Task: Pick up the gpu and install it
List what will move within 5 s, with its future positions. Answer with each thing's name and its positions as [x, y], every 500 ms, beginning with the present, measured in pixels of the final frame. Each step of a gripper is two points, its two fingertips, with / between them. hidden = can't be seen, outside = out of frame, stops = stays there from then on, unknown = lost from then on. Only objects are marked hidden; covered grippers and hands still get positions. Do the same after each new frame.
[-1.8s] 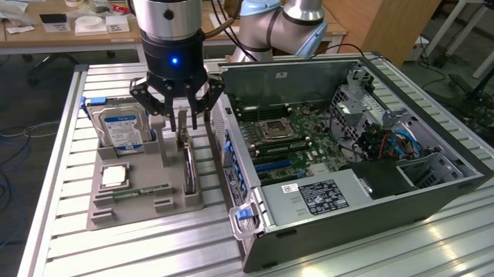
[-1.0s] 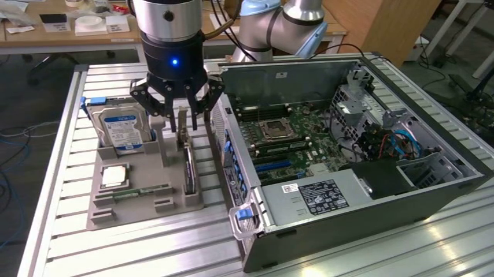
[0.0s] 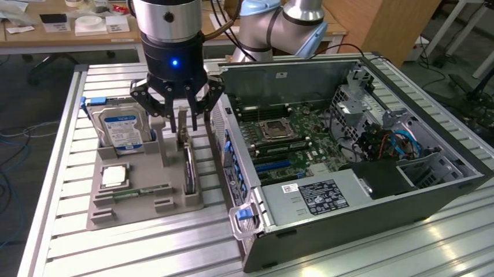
gripper: [193, 127]/[175, 129] [194, 128]/[175, 129] [194, 128]/[175, 130] [194, 128]/[175, 130] [194, 129]/[175, 130] [194, 129]/[175, 131] [194, 129]/[175, 131] [194, 131]/[175, 133] [194, 133]/[175, 135] [193, 137]/[175, 138] [193, 139]/[175, 141]

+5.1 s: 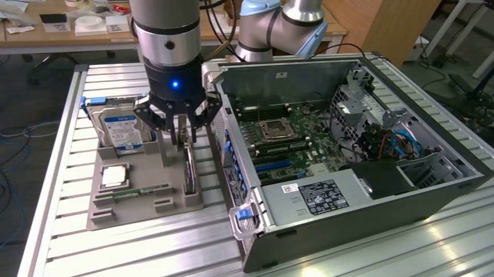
gripper: [193, 139]/[175, 141] [193, 141]/[175, 143] [193, 141]/[175, 143] [193, 142]/[176, 144] [193, 143]/[176, 145] [193, 143]/[176, 145] [193, 144]/[176, 145] [194, 146]/[176, 148] [194, 147]/[177, 149] stops

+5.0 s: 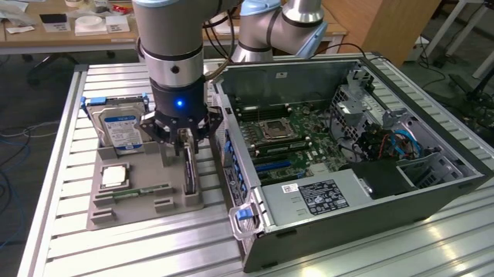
gripper: [195, 150]/[178, 152] [196, 152]/[179, 154] [196, 152]/[179, 154] [196, 153]/[179, 155] [196, 153]/[179, 155] [196, 154]/[179, 156] [196, 156]/[179, 158] [196, 158]/[180, 160] [196, 160]/[180, 162] stops

